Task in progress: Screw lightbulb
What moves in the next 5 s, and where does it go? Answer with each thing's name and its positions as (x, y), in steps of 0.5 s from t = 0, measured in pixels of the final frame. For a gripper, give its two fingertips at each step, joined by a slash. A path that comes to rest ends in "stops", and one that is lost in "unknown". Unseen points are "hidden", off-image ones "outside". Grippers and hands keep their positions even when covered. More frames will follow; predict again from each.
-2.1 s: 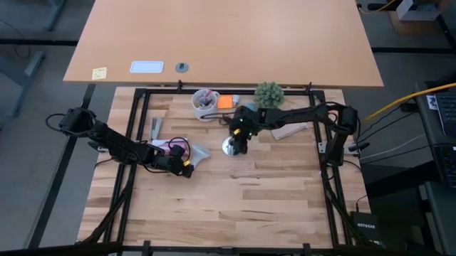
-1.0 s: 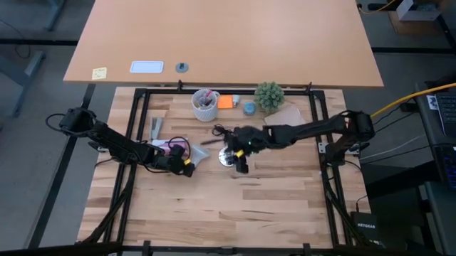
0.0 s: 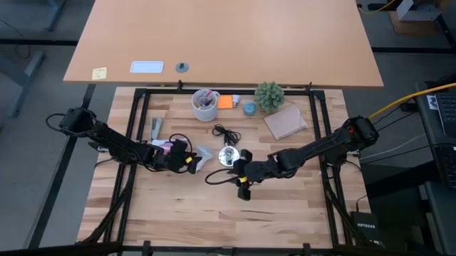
white light bulb: (203, 156) (202, 156) (201, 156) (204, 155) (208, 156) (209, 156) (212, 155) (219, 153) (228, 147) (231, 143) (230, 141)
robot's left gripper: (197, 155)/(202, 158) (197, 155)/(201, 159) (195, 156)/(200, 160) (198, 162)/(203, 166) (202, 163)/(207, 167) (205, 164)/(209, 167) (211, 165)/(214, 167) (217, 163)/(220, 166) (227, 153)/(230, 157) (232, 147)/(235, 152) (231, 146)/(235, 150)
robot's right gripper: (227, 181)/(228, 173) (236, 184)/(237, 177) (241, 183)/(243, 177) (236, 175)/(239, 169) (234, 182)/(237, 176) (234, 182)/(236, 176) (239, 172)/(241, 165) (250, 158)/(254, 151) (249, 146)/(253, 140) (243, 144)/(246, 137) (240, 145)/(242, 138)

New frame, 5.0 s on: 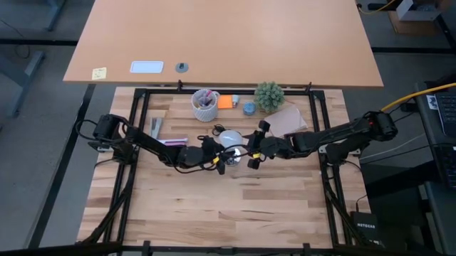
white light bulb: (230, 141) (229, 135) (229, 133) (227, 127) (224, 128) (225, 132) (231, 139) stops
robot's left gripper: (231, 146)/(235, 150) (230, 139)/(233, 144) (231, 137)/(235, 142) (230, 129)/(233, 135) (222, 122)/(225, 129) (226, 136)/(229, 142) (234, 143)/(237, 148) stops
robot's right gripper: (240, 145)/(242, 138) (239, 149)/(241, 142) (246, 148)/(248, 141) (261, 137)/(263, 129) (273, 132)/(275, 125) (264, 142)/(266, 136) (257, 142)/(259, 136) (250, 140)/(253, 134) (251, 143)/(253, 137) (249, 142)/(251, 135) (243, 140)/(245, 133)

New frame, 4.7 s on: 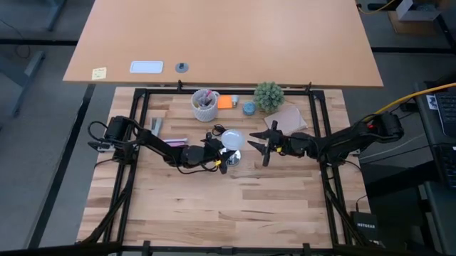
robot's right gripper: (248, 140)/(250, 134) (241, 142)/(243, 135) (240, 144)/(242, 138) (247, 130)/(251, 124) (249, 132)/(252, 126) (250, 135)/(253, 129) (243, 138)/(246, 132) (241, 143)/(243, 136) (240, 145)/(242, 138) (240, 143)/(242, 136) (241, 136)/(243, 130)

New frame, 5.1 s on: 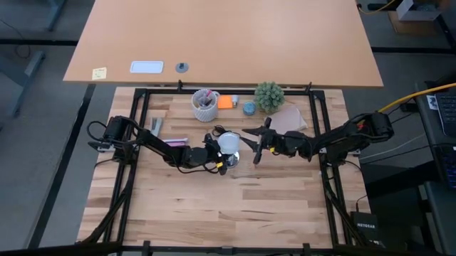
robot's left gripper: (231, 147)/(234, 152) (231, 147)/(234, 152) (231, 147)/(234, 152) (231, 147)/(234, 152) (231, 147)/(234, 152) (231, 147)/(234, 153) (231, 147)/(234, 153) (231, 147)/(234, 153) (229, 147)/(234, 156) (229, 150)/(233, 158) (221, 150)/(225, 157)
robot's right gripper: (240, 137)/(242, 130) (233, 141)/(235, 134) (234, 143)/(235, 136) (231, 146)/(233, 139) stops

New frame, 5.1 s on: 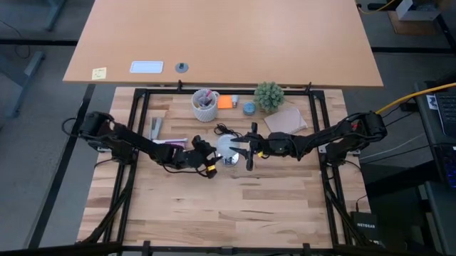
bundled black power cord: (228, 132) (228, 132) (228, 132) (228, 132) (228, 132) (228, 132) (229, 132) (229, 132) (229, 132) (232, 131) (237, 131)
robot's left gripper: (219, 150)/(222, 157) (218, 163)/(219, 168) (221, 159)/(221, 160) (221, 155)/(221, 155) (219, 151)/(219, 152) (216, 145)/(217, 146) (216, 146)/(216, 147) (218, 153)/(218, 154) (226, 156)/(226, 156) (223, 150)/(223, 150) (220, 143)/(220, 143)

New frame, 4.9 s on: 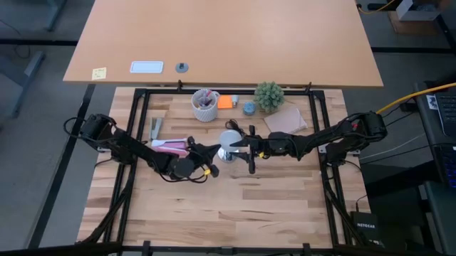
robot's right gripper: (229, 153)/(230, 146) (229, 153)/(230, 146) (229, 153)/(230, 146) (229, 152)/(230, 145) (229, 151)/(229, 145) (229, 150)/(229, 143) (241, 134)/(243, 127) (245, 130)/(248, 124) (242, 129)/(242, 129) (241, 133)/(241, 133) (241, 133)/(241, 133)

